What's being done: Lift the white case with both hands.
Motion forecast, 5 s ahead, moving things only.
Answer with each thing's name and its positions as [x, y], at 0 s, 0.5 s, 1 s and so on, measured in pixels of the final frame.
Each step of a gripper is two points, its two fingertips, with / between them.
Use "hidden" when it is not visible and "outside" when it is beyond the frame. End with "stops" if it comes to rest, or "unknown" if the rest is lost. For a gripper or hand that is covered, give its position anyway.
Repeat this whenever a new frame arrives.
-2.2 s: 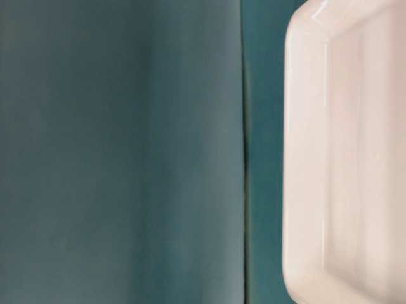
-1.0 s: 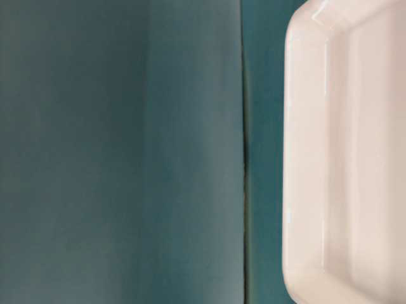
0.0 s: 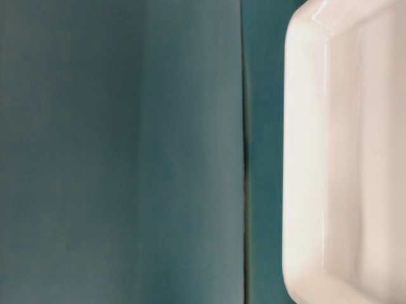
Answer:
white plastic case: [359, 153] [359, 153] [359, 153] [359, 153] [359, 153] [359, 153] [359, 153] [352, 153] [324, 150] [259, 143] [185, 139]
left gripper: outside outside outside outside [314, 300]/[314, 303] [317, 301]/[317, 303] outside outside [266, 301]/[266, 303] [219, 302]/[219, 303] [149, 302]/[149, 303]
right gripper: outside outside outside outside [307, 22]/[307, 0] [320, 14]/[322, 0] [342, 3]/[345, 0] [330, 5]/[334, 1] outside outside outside

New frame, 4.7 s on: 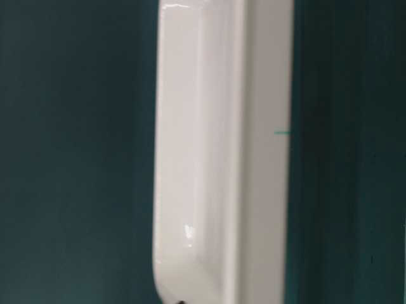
white plastic case: [222, 141] [158, 138] [68, 137] [13, 136] hidden hidden hidden hidden [168, 138] [222, 141] [296, 146]
left gripper: [183, 302]/[183, 303] [124, 303]/[124, 303] outside outside outside outside outside outside [136, 298]/[138, 303] [192, 301]/[192, 303] [246, 303]/[246, 303]

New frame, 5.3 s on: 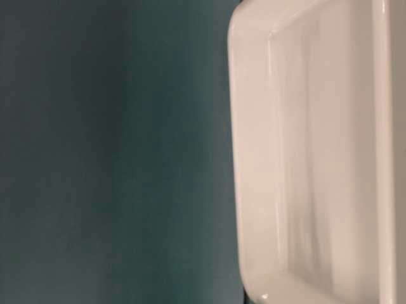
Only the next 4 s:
white plastic case: [327, 149] [344, 150] [353, 151] [356, 152] stops
left gripper: outside [333, 300]/[336, 303] [333, 300]/[335, 303] [332, 299]/[333, 303] [258, 294]/[258, 303] outside outside outside outside

